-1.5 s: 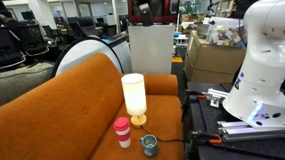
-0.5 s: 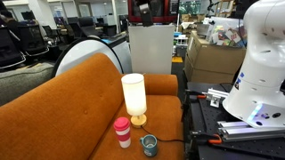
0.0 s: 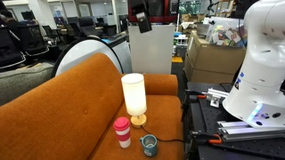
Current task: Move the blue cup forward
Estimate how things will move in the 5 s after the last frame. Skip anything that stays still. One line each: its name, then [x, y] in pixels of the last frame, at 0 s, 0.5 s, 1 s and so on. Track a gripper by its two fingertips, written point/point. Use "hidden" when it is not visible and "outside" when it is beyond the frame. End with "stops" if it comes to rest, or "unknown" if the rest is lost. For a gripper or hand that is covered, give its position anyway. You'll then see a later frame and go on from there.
gripper: [147, 31]/[144, 32] [144, 59]/[137, 64] [143, 59]/[136, 64] [140, 69]/[128, 72] [147, 84]/[134, 88] [148, 87]/[136, 91] [157, 105]/[145, 111] [157, 105]/[144, 111] [157, 110]/[145, 117] [161, 118]/[148, 125] [160, 118]/[148, 124]

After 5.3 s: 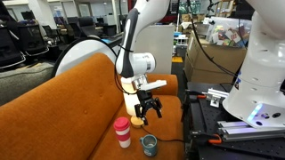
gripper: [160, 118]/[148, 124] [161, 123]/[150, 131] [164, 128]/[153, 137] [163, 129]/[151, 138] [159, 134]/[149, 143] [159, 135]/[149, 145] [159, 135]/[149, 145] [156, 136]/[145, 147] [152, 142]/[143, 154] [152, 144]/[142, 156] [148, 140]/[139, 151]

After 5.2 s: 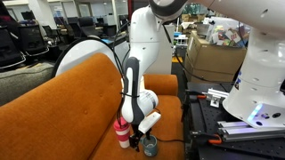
blue mug: [149, 145] [149, 145] [149, 146] [149, 146] [148, 149] [147, 151] [129, 147] [119, 149] [115, 151] [117, 157] [121, 158]
gripper: [148, 139]/[138, 150] [149, 142]/[139, 152] [147, 147]/[143, 153] [146, 149]/[145, 151] [147, 150]/[146, 152] [144, 155]/[143, 157] [124, 151]/[122, 153] [114, 154]/[112, 156] [110, 157]/[108, 158] outside outside

